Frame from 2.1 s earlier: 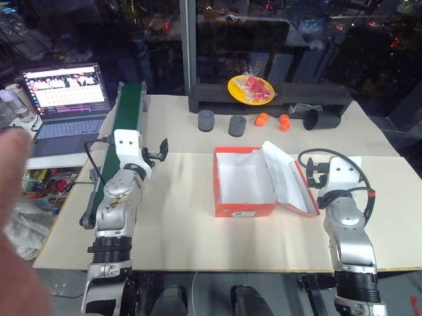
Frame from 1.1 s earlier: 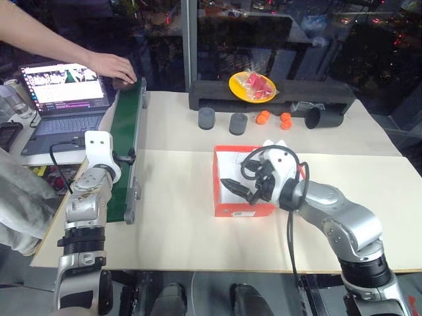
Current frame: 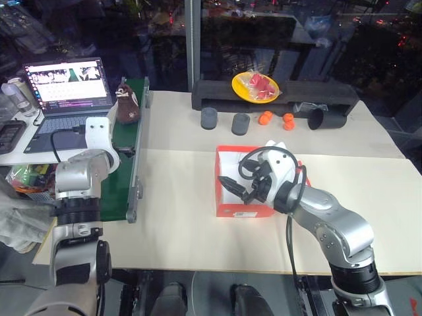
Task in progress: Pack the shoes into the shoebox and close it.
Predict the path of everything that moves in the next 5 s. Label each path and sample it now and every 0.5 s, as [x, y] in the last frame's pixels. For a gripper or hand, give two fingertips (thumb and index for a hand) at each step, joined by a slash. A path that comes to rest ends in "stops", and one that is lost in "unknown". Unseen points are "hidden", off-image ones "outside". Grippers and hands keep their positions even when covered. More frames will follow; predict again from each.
brown baby shoe: [127, 105] [123, 122] [123, 134] [124, 146] [137, 128] [196, 116] [233, 119] [238, 122] [265, 144] [261, 179] [258, 182]
left gripper: [133, 149]/[103, 145] [129, 140]/[101, 136] [129, 146]/[104, 142] [130, 156]/[109, 152] [141, 135]/[123, 131] [195, 123]/[182, 120] [231, 128]/[219, 124] [239, 132]/[222, 126] [221, 155]/[207, 145] [215, 181]/[205, 163] [216, 181]/[206, 163]
right gripper: [218, 176]/[243, 162] [219, 176]/[243, 162] [219, 175]/[243, 161] [220, 173]/[243, 160] [225, 159]/[249, 152] [236, 125]/[252, 120] [242, 113]/[253, 107] [244, 118]/[255, 113] [271, 140]/[279, 134] [263, 173]/[269, 166] [260, 172]/[267, 166]

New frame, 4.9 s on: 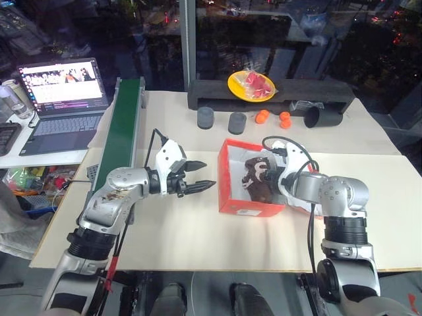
brown baby shoe: hidden hidden hidden hidden [129, 90] [127, 101] [123, 118] [120, 134] [122, 119] [157, 94] [193, 102]
left gripper: [216, 182]/[207, 165] [204, 165]/[190, 151] [159, 122]/[131, 120] [150, 132]/[122, 130] [141, 142]/[113, 140] [136, 145]/[108, 142] [130, 150]/[102, 147] [129, 154]/[102, 150] [132, 135]/[112, 131] [165, 114]/[147, 110] [198, 126]/[181, 120]
right gripper: [261, 176]/[268, 169] [249, 161]/[258, 154] [215, 168]/[230, 149] [213, 188]/[227, 166] [210, 208]/[224, 182] [210, 209]/[225, 184] [212, 204]/[226, 180] [212, 203]/[226, 180] [213, 197]/[229, 174] [216, 168]/[231, 151] [224, 142]/[235, 130]

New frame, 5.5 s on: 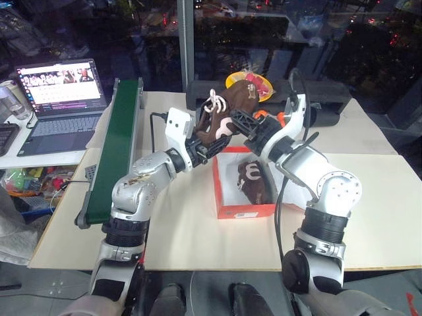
brown baby shoe: [229, 111] [237, 103] [244, 162] [235, 185] stops
red shoebox with hinged lid: [262, 182] [262, 182] [262, 182] [260, 183] [260, 183] [260, 183] [260, 183] [260, 183] [260, 183] [256, 180] [252, 167]
left gripper: [230, 137]/[214, 130] [230, 157]/[210, 141] [205, 194]/[193, 169] [210, 195]/[199, 171] [216, 197]/[206, 172] [216, 198]/[205, 173] [216, 199]/[207, 175] [217, 201]/[208, 176] [217, 199]/[208, 176] [218, 194]/[208, 170] [216, 193]/[207, 168]
right gripper: [231, 115]/[240, 109] [244, 105]/[253, 100] [251, 161]/[257, 153] [241, 180]/[245, 171] [231, 183]/[239, 174] [256, 142]/[262, 138] [307, 191]/[311, 186] [318, 216]/[321, 212] [297, 217]/[301, 213] [294, 205]/[297, 201] [292, 173]/[297, 169]
human hand on the left: outside outside outside outside outside outside outside outside [3, 249]/[32, 221] [10, 290]/[84, 230] outside

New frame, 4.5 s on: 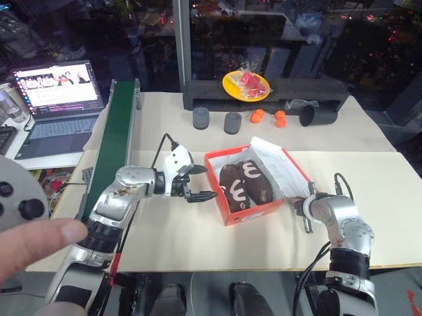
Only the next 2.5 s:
brown baby shoe: [256, 182] [253, 177] [251, 173] hidden hidden hidden
red shoebox with hinged lid: [256, 180] [252, 167] [245, 165] [245, 179] stops
left gripper: [218, 194]/[208, 170] [216, 193]/[207, 168] [216, 191]/[206, 167] [216, 191]/[205, 167] [214, 192]/[203, 169] [202, 146]/[179, 137]
right gripper: [294, 205]/[297, 201] [292, 173]/[297, 169] [279, 165]/[284, 158] [253, 196]/[251, 178] [253, 195]/[252, 176] [317, 159]/[322, 155]
human hand on the left: [10, 290]/[84, 230] outside outside outside outside [8, 306]/[17, 92]

